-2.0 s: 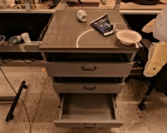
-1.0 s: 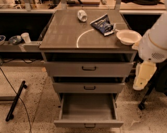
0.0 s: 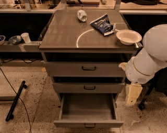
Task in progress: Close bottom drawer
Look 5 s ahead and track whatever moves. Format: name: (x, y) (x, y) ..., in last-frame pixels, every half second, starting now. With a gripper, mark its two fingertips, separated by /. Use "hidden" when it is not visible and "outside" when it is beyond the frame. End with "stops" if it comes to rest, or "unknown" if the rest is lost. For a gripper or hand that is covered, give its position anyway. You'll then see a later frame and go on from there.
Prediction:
robot gripper with yellow fingers: (119, 66)/(129, 105) (108, 73)/(122, 106) (105, 77)/(119, 108) (101, 82)/(113, 112) (99, 91)/(108, 121) (103, 88)/(109, 119) (100, 88)/(105, 119) (94, 92)/(94, 118) (95, 100)/(93, 123) (95, 108)/(94, 125) (94, 117)/(94, 123)

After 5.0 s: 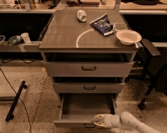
grey drawer with black handle: (89, 110) (89, 110) (89, 110) (89, 109) (89, 107) (88, 104) (88, 104) (88, 104) (88, 103) (88, 102) (88, 101)
robot gripper with yellow fingers: (94, 117)/(94, 123) (94, 123)/(94, 125) (94, 126)/(94, 128) (94, 126)/(93, 130) (95, 122)/(93, 131) (96, 118)/(93, 132) (94, 117)/(92, 132) (93, 119)/(93, 125) (94, 119)/(93, 121) (94, 117)/(94, 120) (94, 116)/(94, 118)

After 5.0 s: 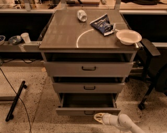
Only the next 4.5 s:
grey drawer with black handle: (88, 101) (88, 98) (88, 95) (88, 95) (88, 94) (88, 94) (88, 94) stops
robot gripper with yellow fingers: (94, 116)/(94, 118) (97, 109)/(94, 125) (98, 106)/(94, 128) (97, 105)/(94, 126) (98, 103)/(93, 124) (97, 102)/(93, 122) (97, 102)/(93, 122) (96, 100)/(92, 121) stops

